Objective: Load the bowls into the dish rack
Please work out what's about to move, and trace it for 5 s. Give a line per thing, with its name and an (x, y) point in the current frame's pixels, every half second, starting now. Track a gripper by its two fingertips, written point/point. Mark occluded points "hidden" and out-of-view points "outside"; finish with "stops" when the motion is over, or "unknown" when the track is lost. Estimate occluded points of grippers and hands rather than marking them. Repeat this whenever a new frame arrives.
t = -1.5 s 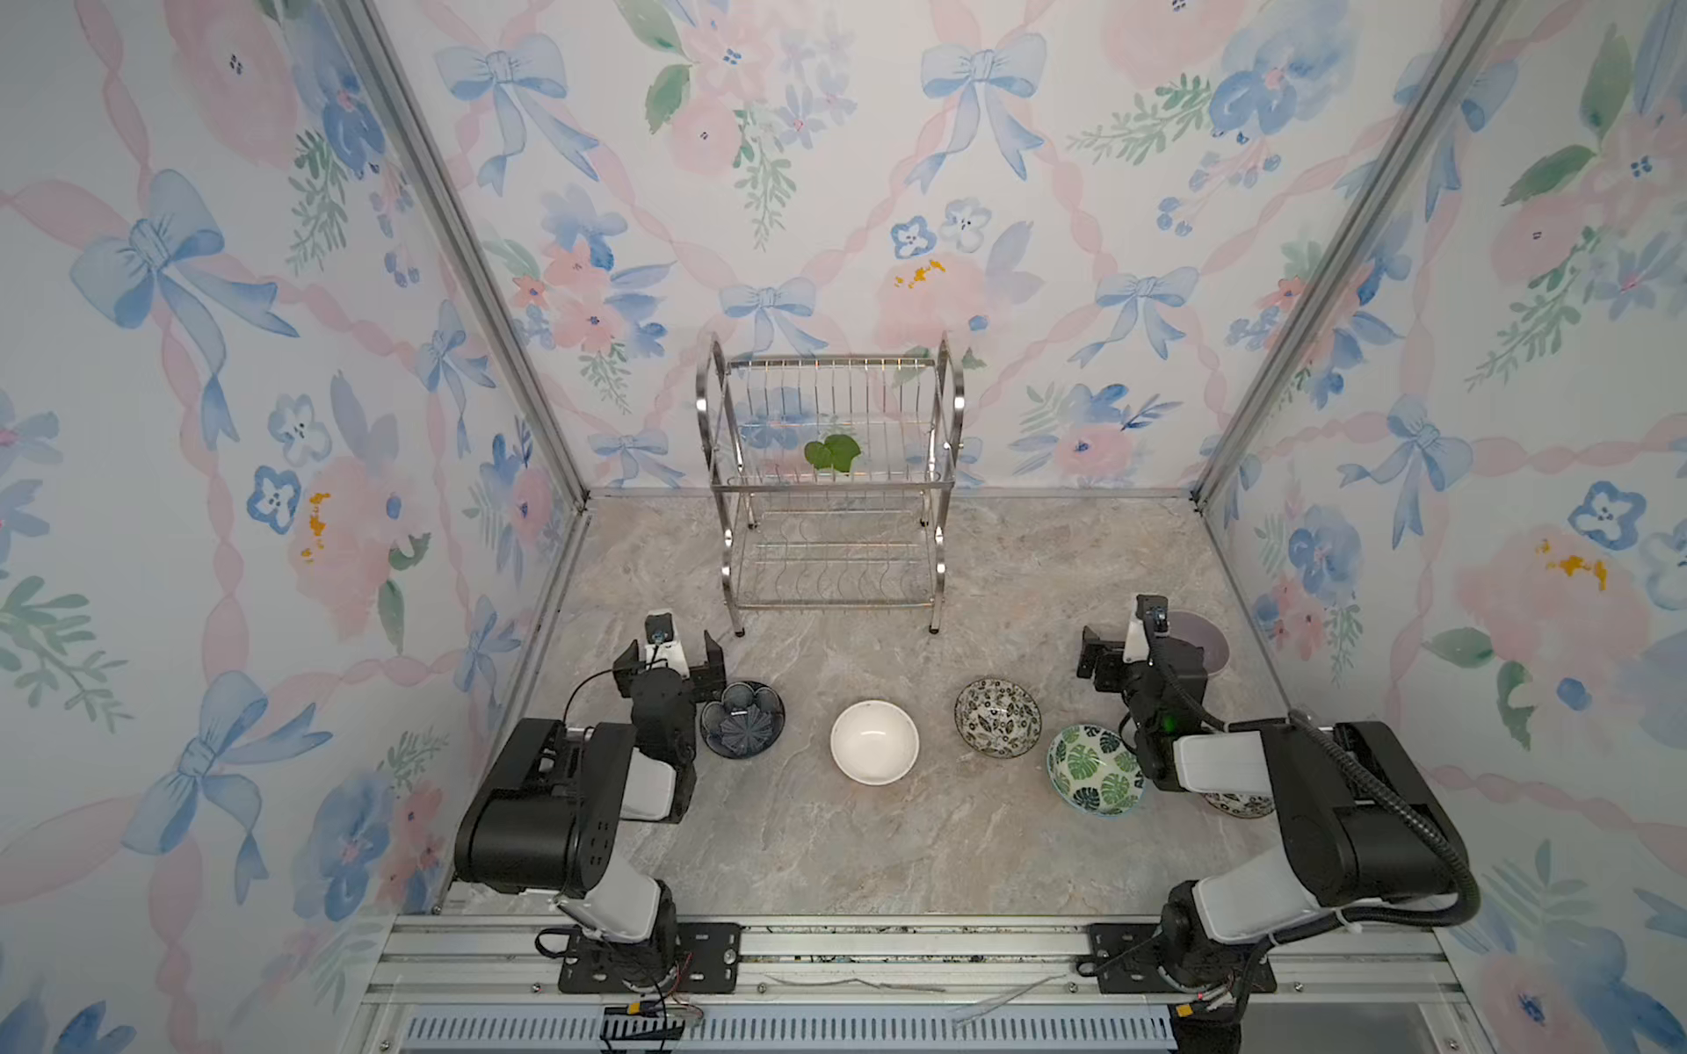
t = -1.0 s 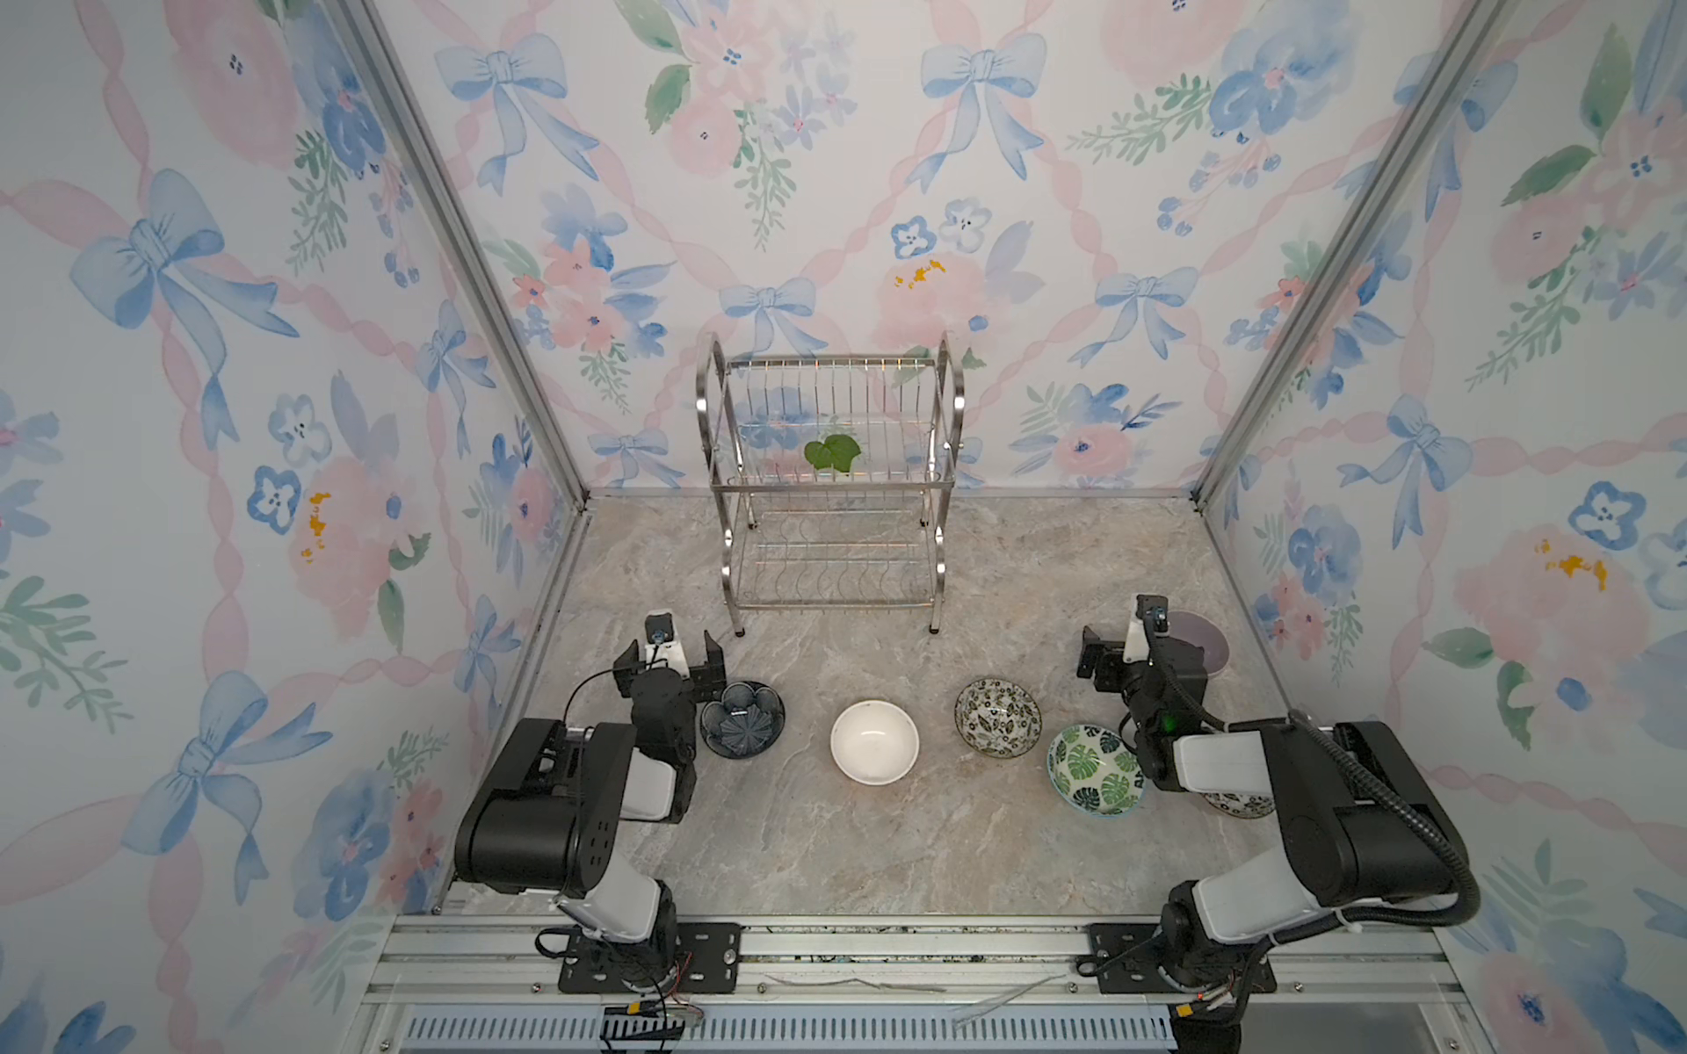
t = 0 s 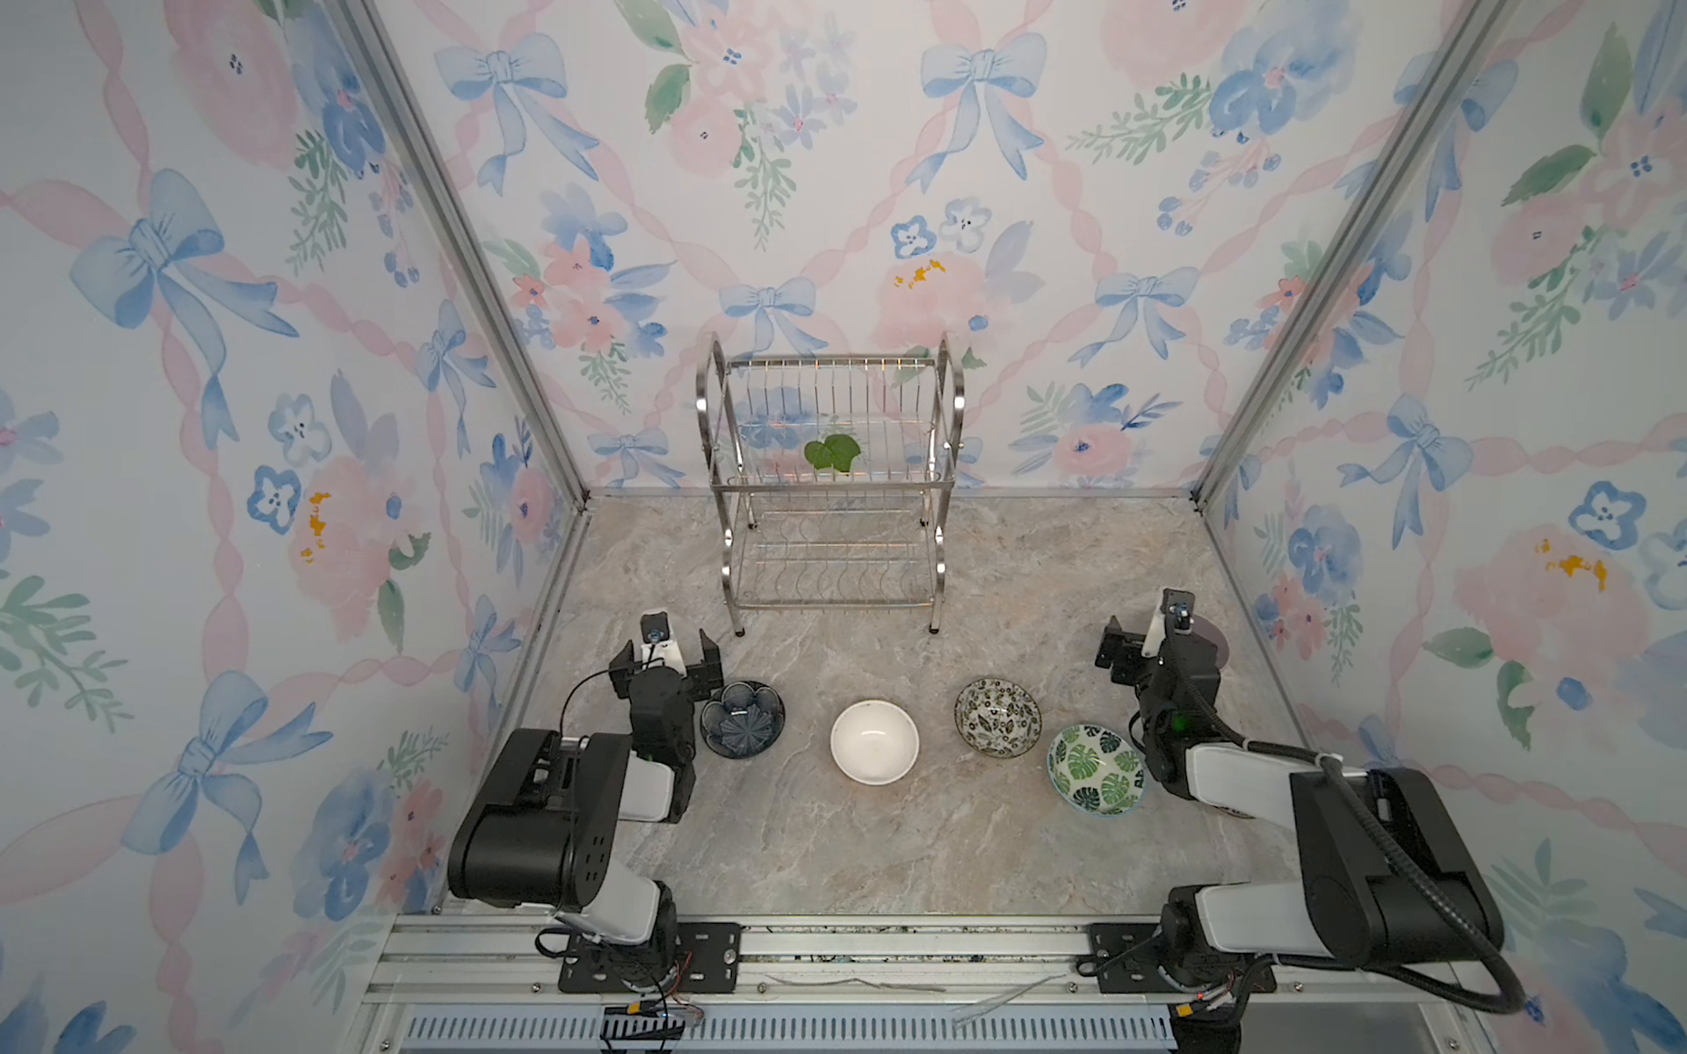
metal two-tier dish rack: (833, 490) (833, 490) (833, 490) (833, 490) (833, 490) (855, 493) (929, 497) stops
robot's left gripper: (636, 643)/(703, 634) (611, 622)/(672, 586) (697, 624)/(749, 595) (754, 629)/(810, 609) (742, 621)/(796, 598) (796, 596)/(861, 592) (809, 600)/(877, 603) (761, 615)/(832, 605) (752, 620)/(821, 605) (778, 625)/(845, 616) (813, 647)/(874, 649)
robot's right gripper: (1113, 621)/(1180, 631) (1166, 601)/(1226, 634) (948, 578)/(1011, 573) (903, 562)/(961, 560) (912, 558)/(941, 557) (952, 558)/(961, 558) (1027, 569)/(1035, 570) (1025, 565)/(1034, 565) (1024, 550)/(1070, 553) (1032, 566)/(1090, 581) (954, 658)/(1018, 648)

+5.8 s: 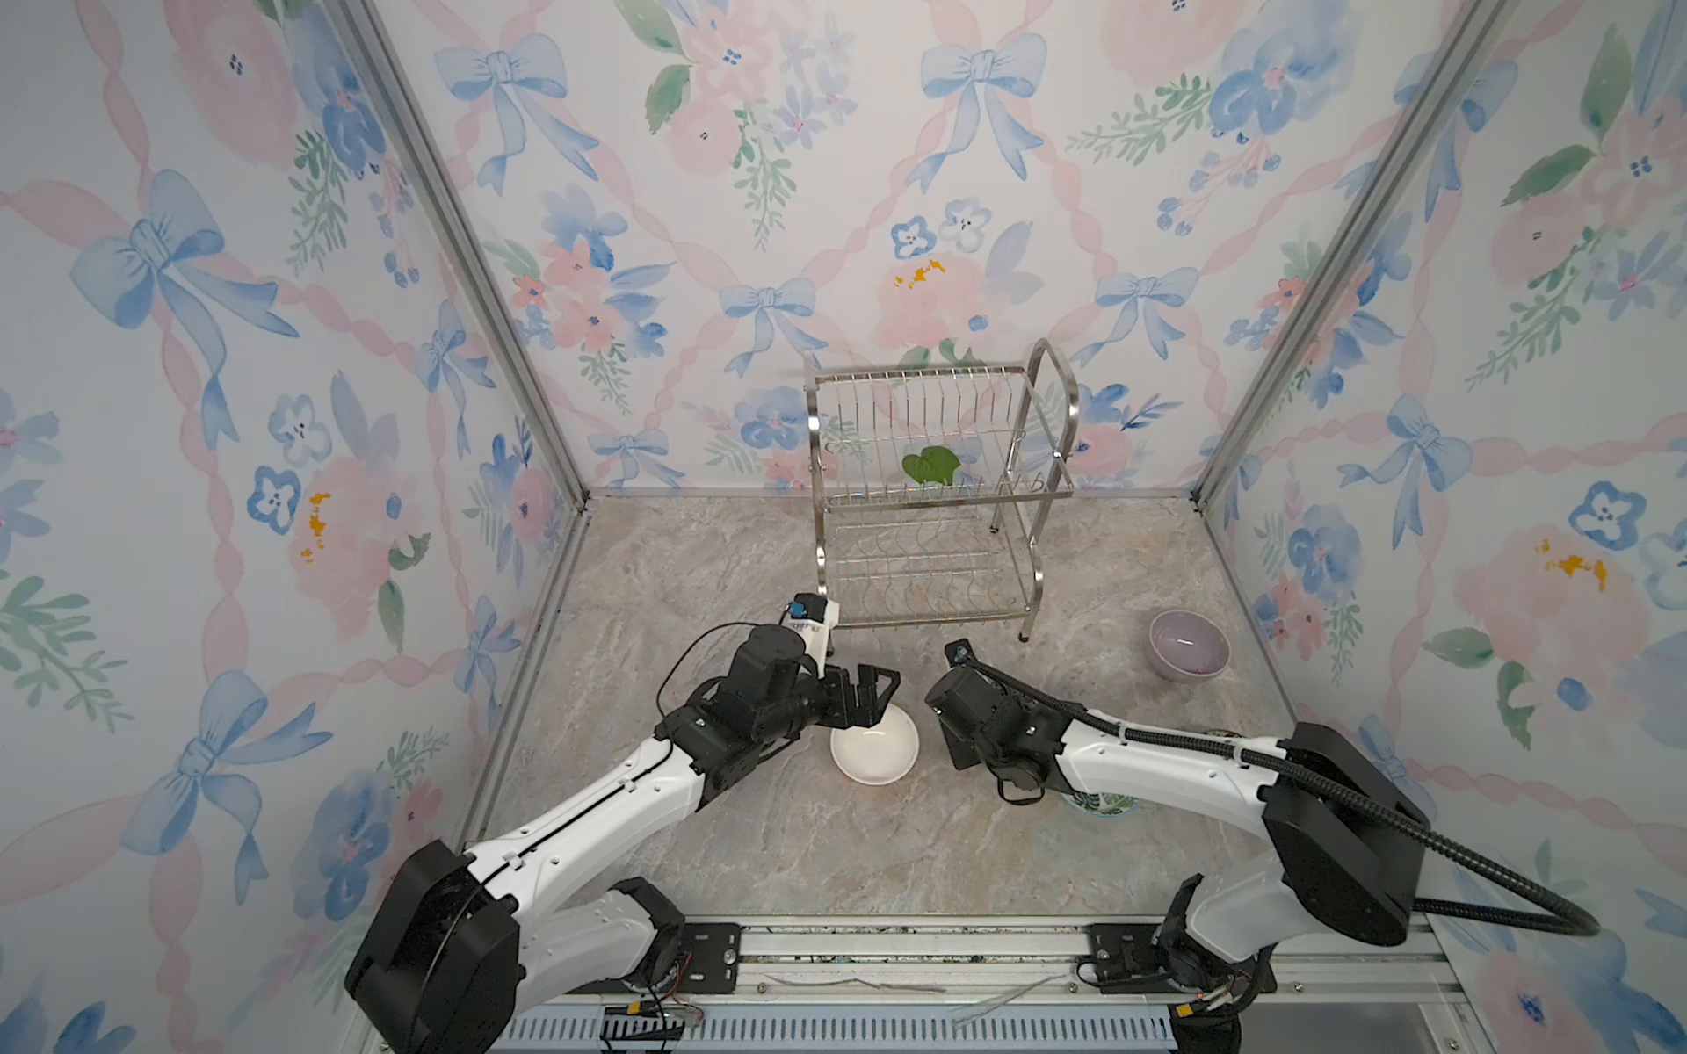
pink bowl with patterned interior: (996, 717) (996, 717) hidden (983, 635) (949, 592) (929, 579) (912, 573) (905, 572) (892, 565) (871, 542) (851, 522)
robot's left gripper: (842, 673)/(897, 678) (835, 671)/(892, 674) (825, 668)/(883, 668) (807, 646)/(866, 644) (786, 627)/(843, 612) (790, 606)/(839, 592) (792, 600)/(830, 590) (803, 590)/(821, 587) (808, 586)/(814, 586) stops
robot's right gripper: (951, 723)/(987, 710) (958, 733)/(971, 727) (952, 723)/(958, 721) (943, 646)/(948, 645) (906, 588)/(910, 588) (890, 568)/(894, 569) (887, 559)/(890, 560) (885, 554)/(888, 555) (872, 544)/(875, 545) (854, 515)/(857, 516) (840, 496)/(842, 497)

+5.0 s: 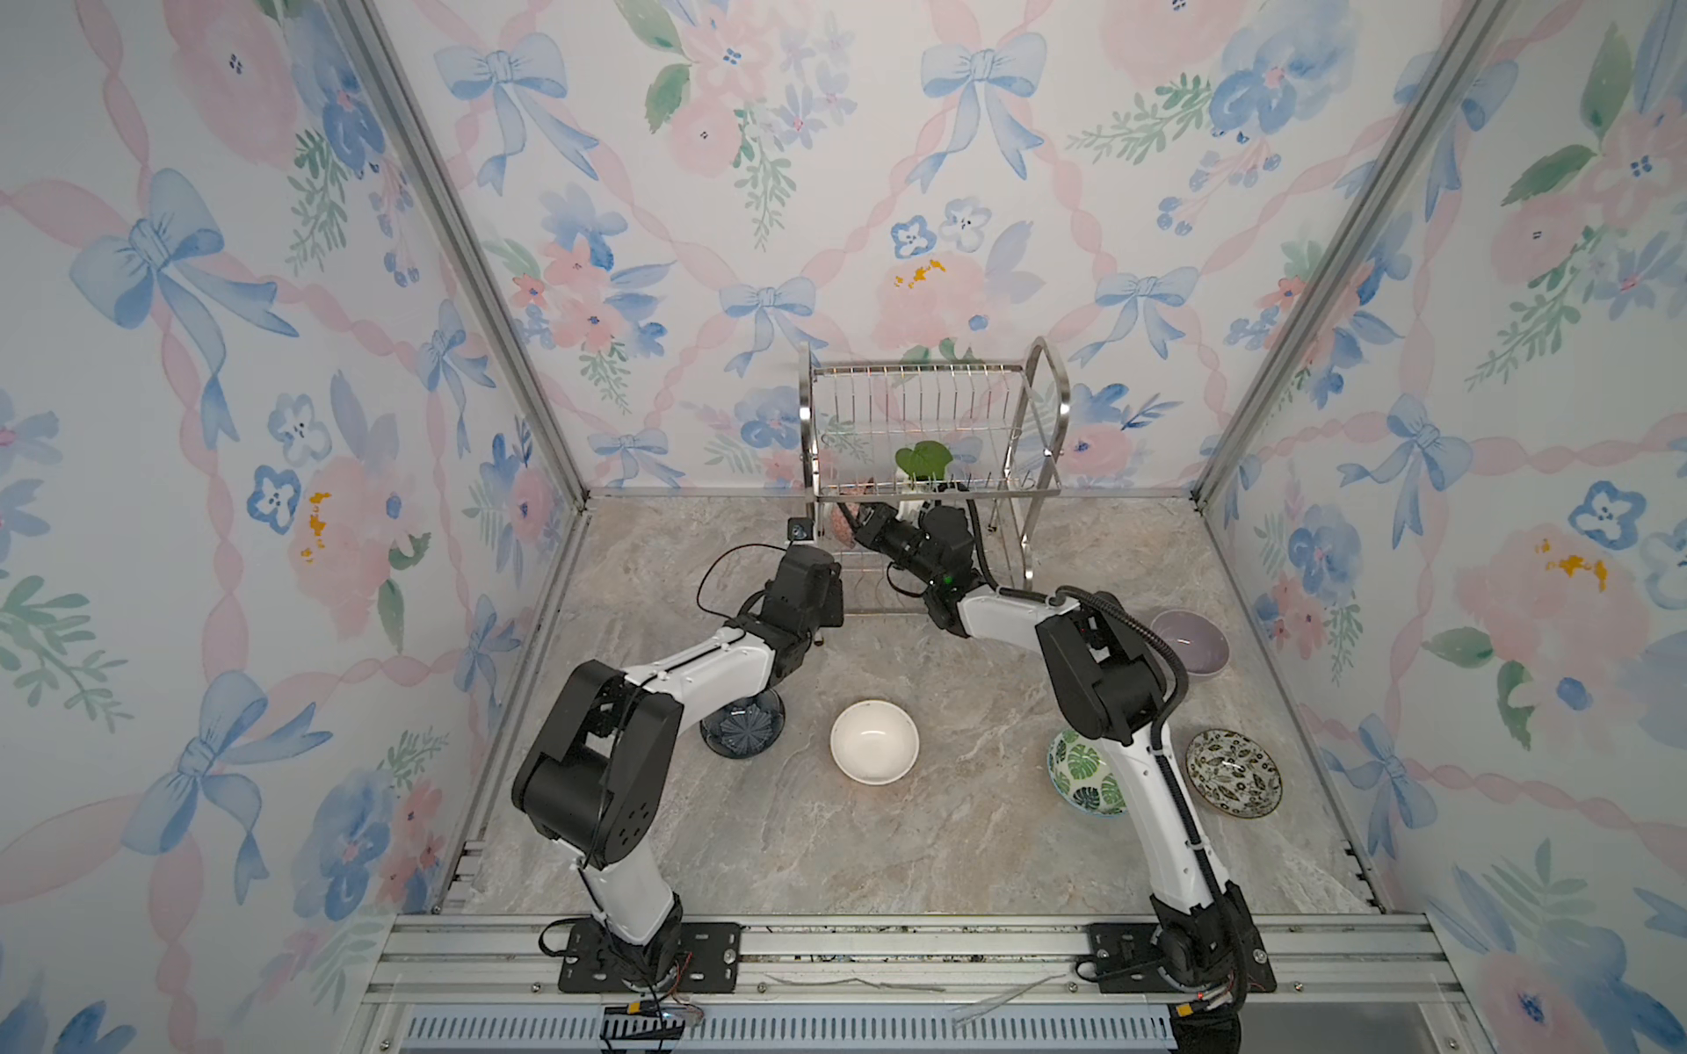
robot's right gripper: (841, 496)/(843, 497) (840, 494)/(842, 495) (830, 495)/(832, 495) (837, 496)/(838, 497) (843, 504)/(845, 505) (845, 508)/(847, 509) (847, 518)/(853, 520) (859, 529)/(869, 533) (866, 549)/(879, 551) (893, 575)/(914, 574) (901, 594)/(949, 583)

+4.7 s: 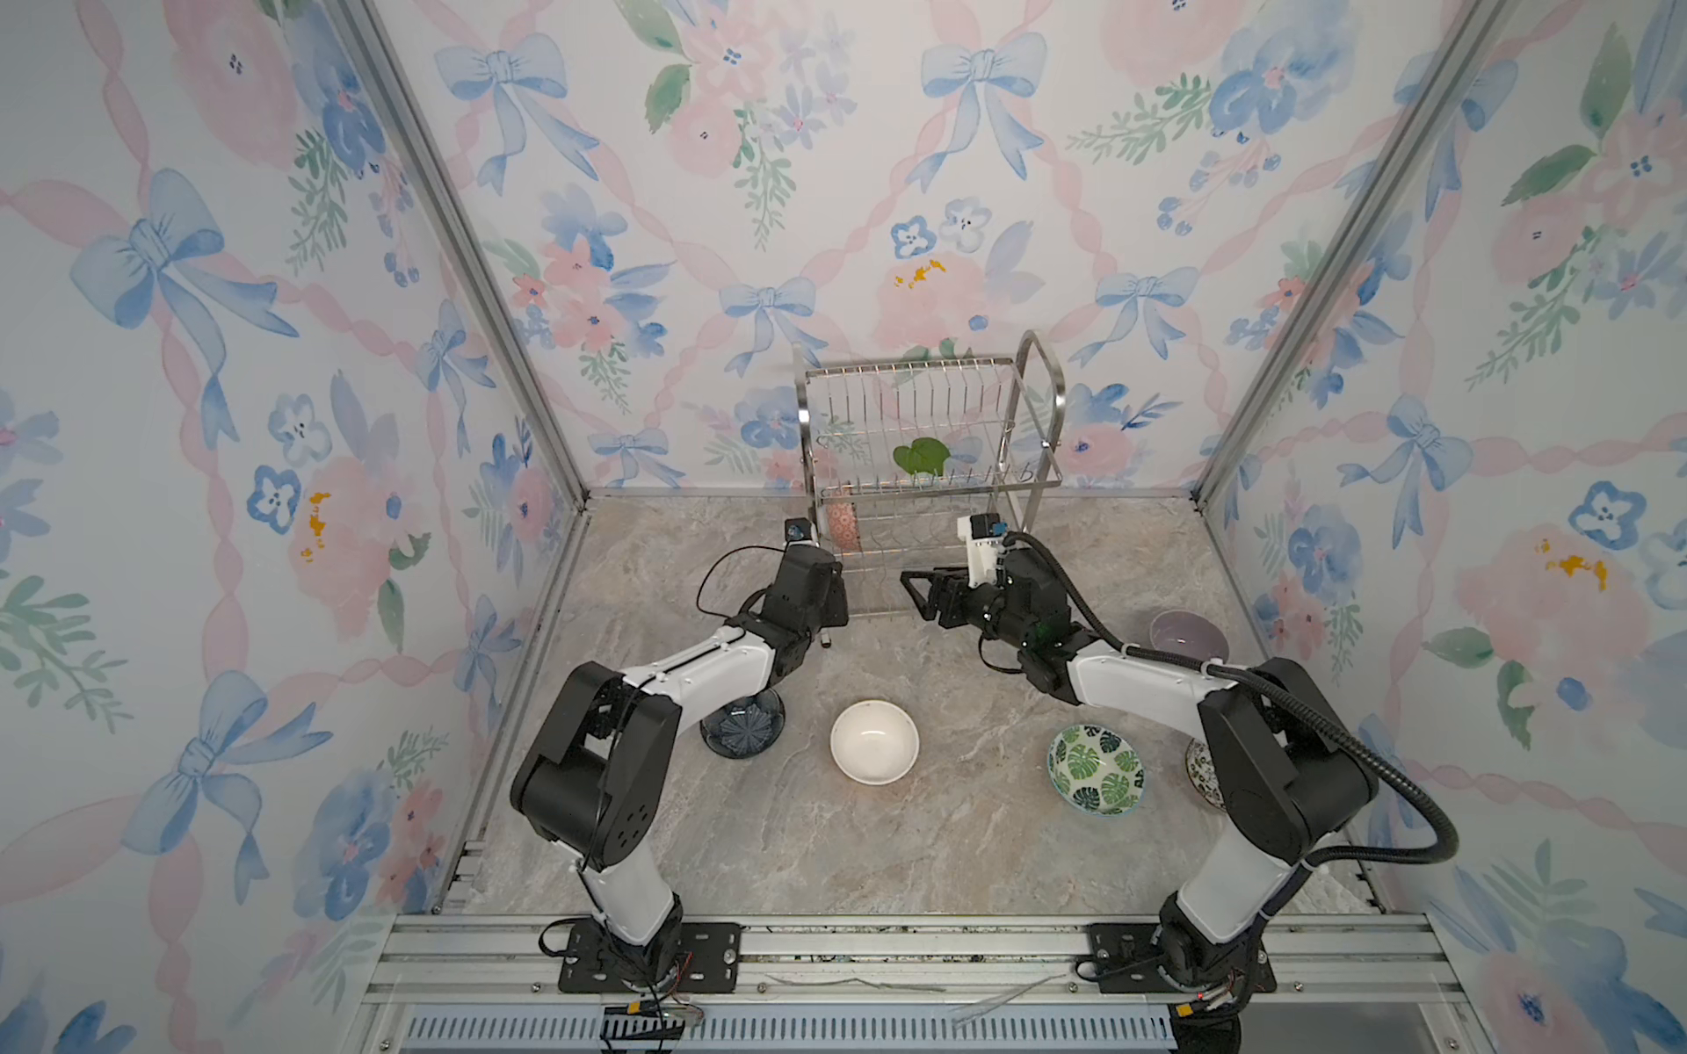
orange bowl with white interior: (875, 743) (875, 743) (875, 743) (875, 743) (875, 743) (875, 743) (879, 740) (890, 732) (940, 707) (967, 696) (965, 696)
robot's left gripper: (819, 585)/(826, 584) (796, 584)/(837, 580) (794, 585)/(863, 592) (729, 598)/(805, 600) (709, 626)/(778, 616) (779, 649)/(842, 648) (798, 659)/(860, 662) (803, 659)/(865, 663) (814, 650)/(877, 657) stops
robot's right gripper: (902, 577)/(932, 573) (917, 596)/(971, 582) (966, 594)/(1027, 589) (942, 626)/(1002, 612) (885, 704)/(938, 678) (886, 718)/(923, 701) (891, 732)/(916, 720) (904, 721)/(910, 718) (981, 691)/(987, 690) (993, 692)/(1004, 690) (979, 679)/(1005, 672)

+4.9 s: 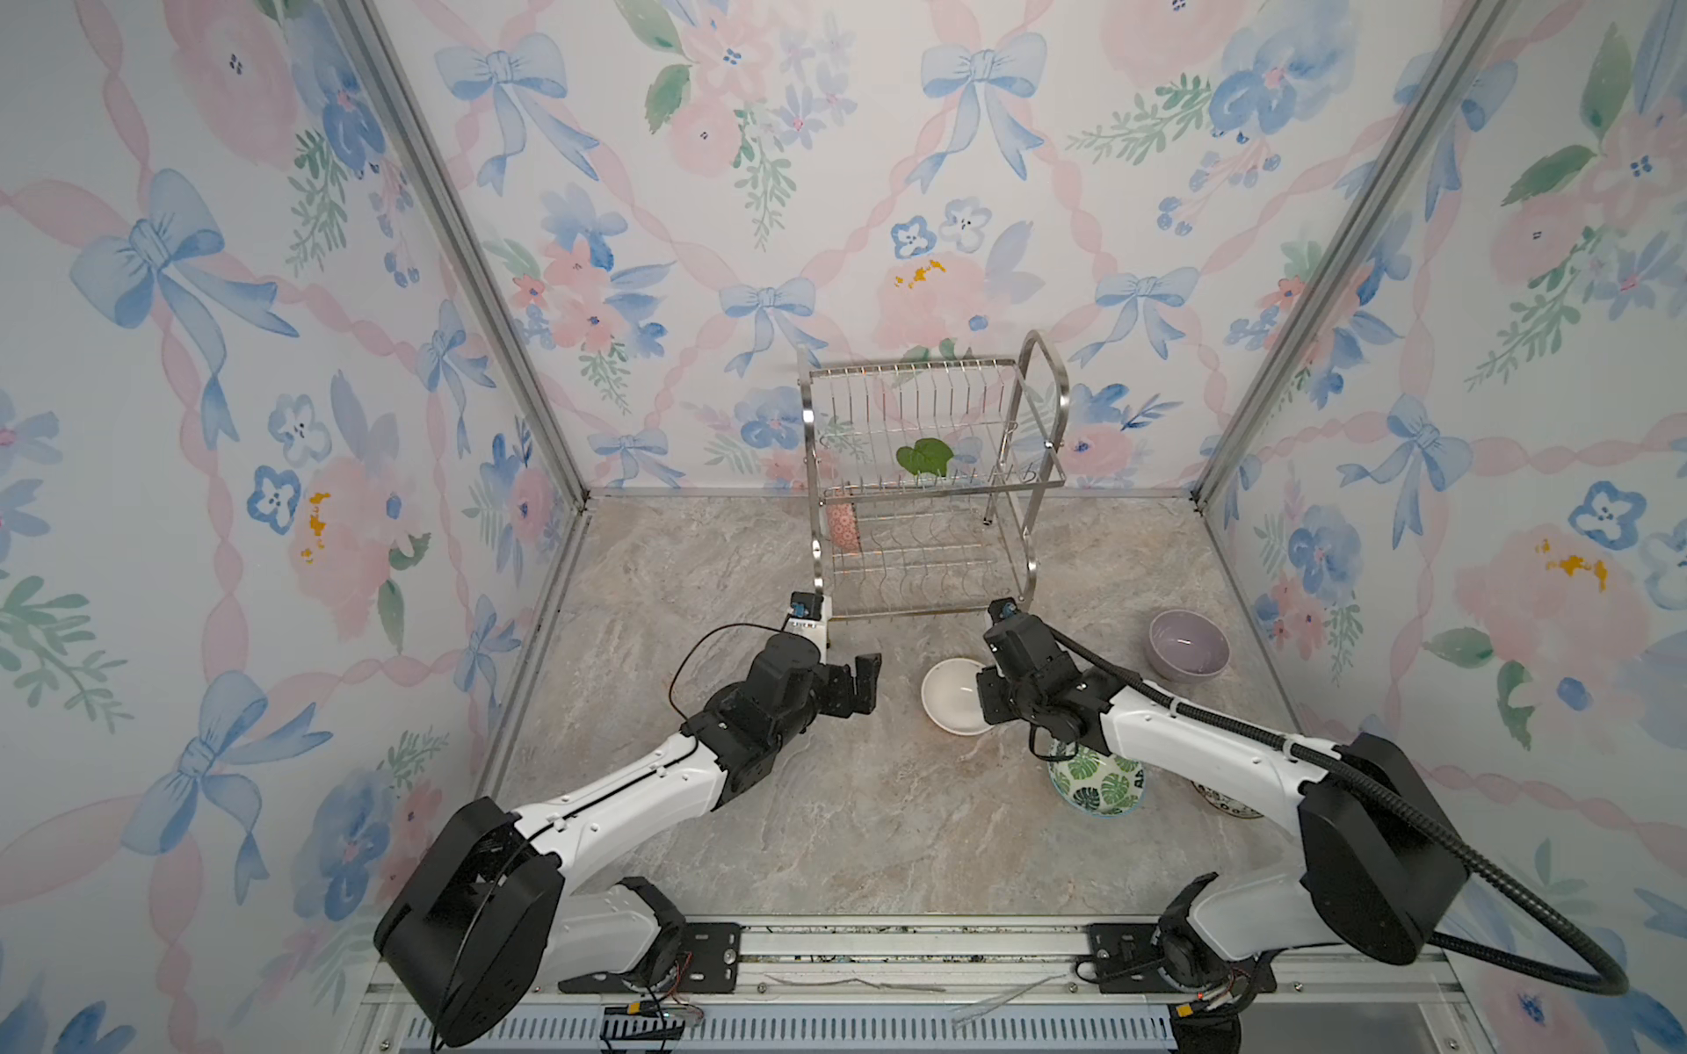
orange bowl with white interior: (965, 696) hidden hidden hidden hidden (974, 599) (966, 601) (957, 602) (941, 595) (913, 573) (886, 551)
robot's left gripper: (817, 650)/(880, 659) (804, 641)/(867, 644) (797, 639)/(858, 638) (790, 619)/(852, 612) (792, 599)/(853, 588) (799, 593)/(841, 586) (812, 593)/(828, 591) (807, 605)/(817, 605) stops
robot's right gripper: (985, 684)/(1005, 680) (932, 693)/(968, 677) (910, 721)/(931, 709) (915, 711)/(920, 708) (925, 658)/(929, 656) (936, 588)/(940, 588) (934, 575)/(938, 575) (937, 586)/(941, 586) (915, 595)/(919, 595) (899, 571)/(902, 571) (880, 536)/(882, 537)

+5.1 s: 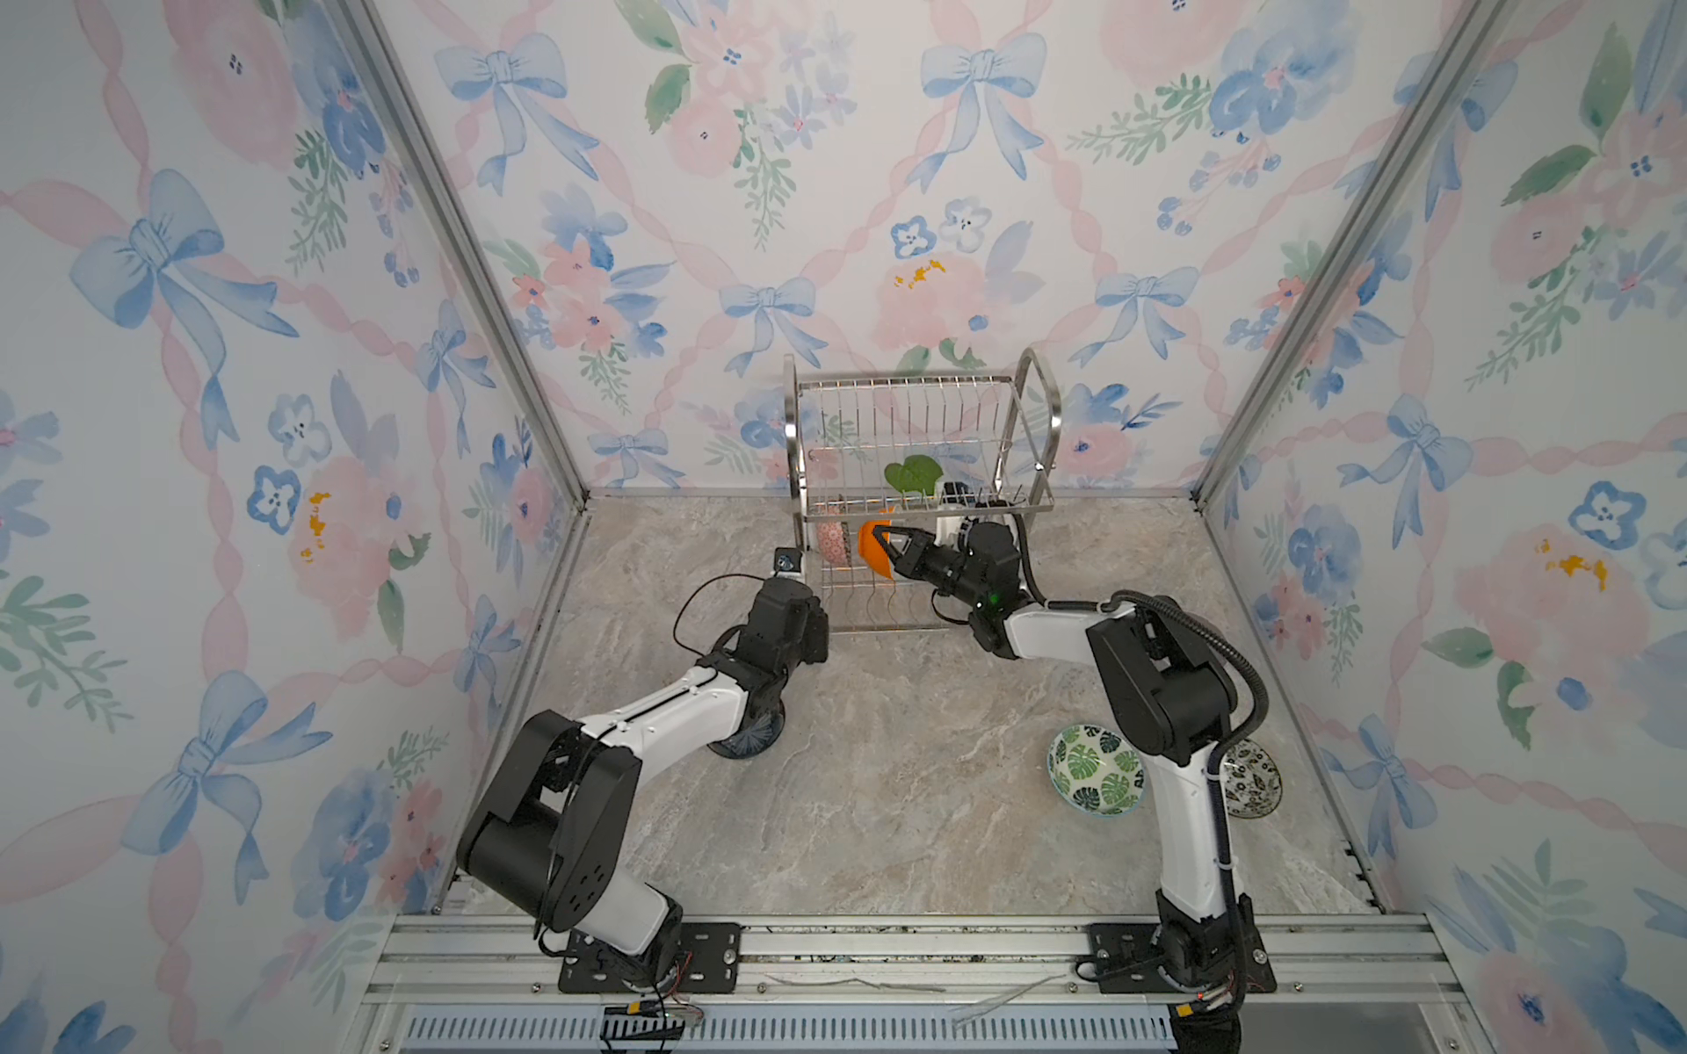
robot's right gripper: (877, 528)/(879, 528) (869, 510)/(870, 511) (860, 507)/(861, 508) (851, 507)/(852, 508) (849, 512)/(850, 513) (854, 517)/(856, 518) (856, 524)/(861, 526) (866, 529)/(874, 533) (876, 548)/(888, 551) (871, 580)/(899, 576) (897, 613)/(951, 598)

